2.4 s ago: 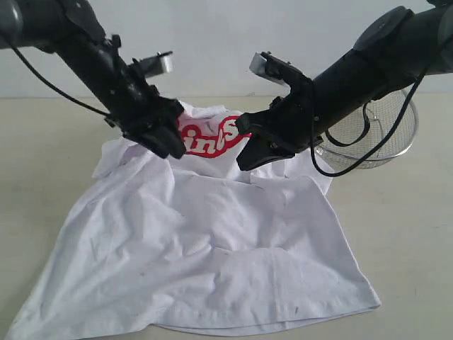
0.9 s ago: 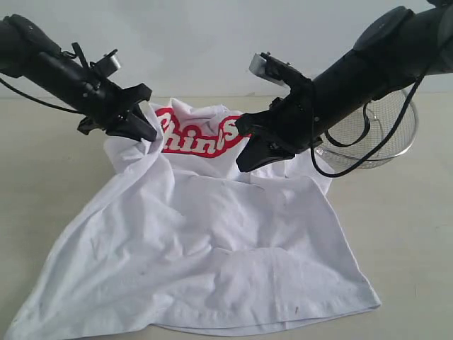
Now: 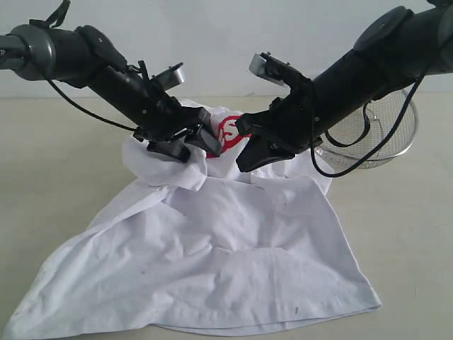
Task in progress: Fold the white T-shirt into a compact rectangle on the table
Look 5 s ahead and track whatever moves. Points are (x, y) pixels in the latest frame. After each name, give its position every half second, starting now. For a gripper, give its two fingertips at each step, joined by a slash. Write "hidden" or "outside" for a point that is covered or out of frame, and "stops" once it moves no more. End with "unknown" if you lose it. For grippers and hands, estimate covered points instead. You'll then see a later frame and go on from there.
white T-shirt with red lettering: (202, 238) (202, 238) (202, 238) (202, 238) (202, 238) (202, 238) (203, 238) (201, 236) (199, 233) (196, 230) (193, 227)
robot's left gripper: (190, 159)/(222, 153) (108, 117)/(144, 111) (116, 145)/(147, 137) (132, 136)/(160, 127) (137, 147)/(158, 140) (124, 154)/(147, 147) (147, 153)/(153, 152) (133, 127)/(135, 127) (87, 97)/(89, 97) (88, 74)/(90, 74) (60, 70)/(63, 70)
robot's right gripper: (237, 168)/(237, 168) (237, 168)/(237, 168) (237, 170)/(237, 170) (237, 171)/(237, 171) (236, 172)/(237, 172) (236, 174)/(236, 174) (236, 173)/(236, 174) (236, 173)/(236, 174) (236, 173)/(236, 173) (224, 172)/(225, 172) (219, 173)/(219, 173)

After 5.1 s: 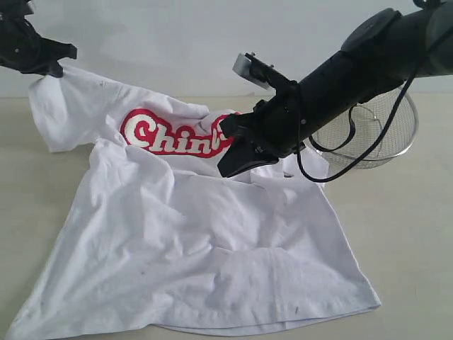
white T-shirt with red lettering: (193, 227) (194, 230) (195, 230) (195, 230) (195, 230) (194, 231) (194, 232) (193, 234) stops
robot's left gripper: (57, 71)/(60, 71) (57, 83)/(73, 81) (60, 100)/(63, 99) (67, 234)/(70, 234) (82, 263)/(85, 263) (82, 275)/(85, 275) (78, 304)/(81, 304) outside outside (102, 265)/(105, 264) (113, 183)/(115, 182)
robot's right gripper: (219, 173)/(219, 173) (219, 173)/(219, 173) (254, 173)/(255, 173) (294, 250)/(294, 250) (336, 265)/(337, 265) (342, 292)/(342, 292) (342, 293)/(342, 293) (348, 313)/(349, 313) (361, 339)/(361, 339) (324, 159)/(325, 159) (325, 128)/(337, 130)

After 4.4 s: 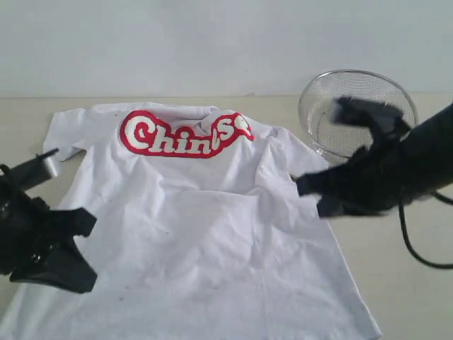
robot's left gripper: (94, 287)/(97, 286) (102, 202)/(105, 201) (116, 166)/(119, 165) (150, 108)/(152, 106) (171, 109)/(173, 108) (174, 123)/(176, 122) (173, 130)/(175, 129) stops
robot's right gripper: (321, 214)/(321, 214) (333, 122)/(334, 123) (322, 114)/(348, 119) (299, 85)/(300, 85) (250, 98)/(251, 98) (235, 142)/(236, 142) (209, 172)/(210, 172) (201, 193)/(202, 193) (176, 216)/(177, 216) (224, 130)/(224, 130) (275, 156)/(276, 156)

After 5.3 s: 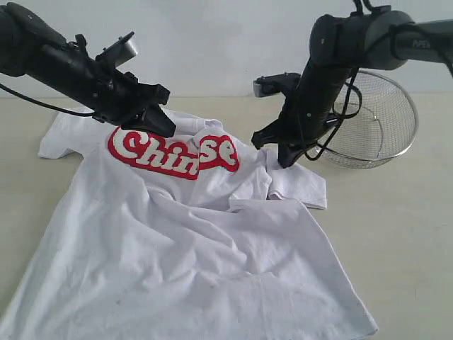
robot's left gripper: (173, 132)/(175, 132) (173, 133)/(175, 132) (173, 134)/(175, 134) (170, 137)/(172, 137) (169, 141)/(171, 141) stops
robot's right gripper: (282, 165)/(282, 165) (275, 173)/(275, 172) (270, 133)/(270, 132) (222, 146)/(223, 146) (191, 184)/(192, 184) (205, 126)/(228, 126) (198, 143)/(220, 143) (191, 156)/(213, 155) (203, 159)/(208, 159) (211, 142)/(212, 142) (204, 106)/(205, 106)

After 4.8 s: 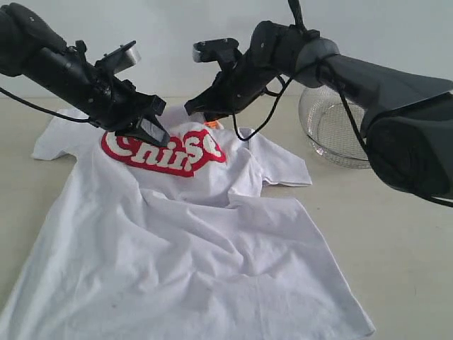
white T-shirt with red lettering: (182, 237) (185, 233) (189, 228) (192, 224) (192, 224) (192, 224) (192, 228) (192, 229) stops
robot's left gripper: (166, 143)/(168, 143) (167, 143)/(168, 143) (167, 144)/(169, 144) (167, 144)/(169, 144) (165, 144)/(167, 144) (159, 139)/(162, 139) (153, 139)/(155, 139) (127, 181)/(129, 181) (109, 220)/(111, 220) (100, 225)/(102, 226) (83, 249)/(86, 250)
robot's right gripper: (207, 117)/(208, 116) (199, 98)/(200, 98) (217, 80)/(218, 79) (207, 48)/(207, 47) (195, 54)/(196, 54) (191, 38)/(200, 38) (192, 39)/(220, 45) (267, 43)/(267, 43) (268, 47)/(269, 47) (268, 52)/(268, 52) (268, 52)/(268, 52)

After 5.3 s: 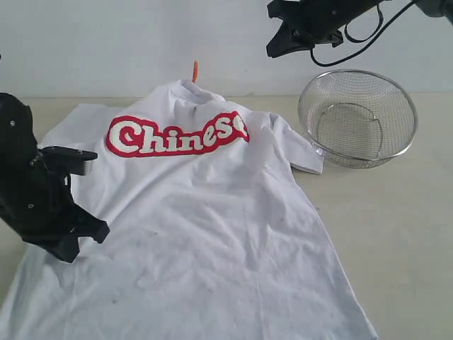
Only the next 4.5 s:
white T-shirt with red lettering: (188, 232) (188, 232) (188, 232) (188, 232) (188, 232) (187, 233) (186, 235) (180, 238) stops
robot's left gripper: (71, 257)/(74, 258) (130, 169)/(133, 169) (132, 197)/(134, 198) (123, 219)/(126, 219) (123, 233)/(126, 233) (121, 241)/(123, 241) (126, 257)/(128, 257) (108, 277)/(110, 278) (130, 194)/(133, 195) (146, 171)/(148, 172)
robot's right gripper: (268, 52)/(268, 52) (262, 40)/(263, 40) (252, 20)/(252, 20) (250, 19)/(250, 19) (248, 18)/(248, 18) (275, 16)/(275, 17) (292, 15)/(292, 15) (301, 37)/(301, 37) (267, 87)/(267, 87) (279, 100)/(280, 100)

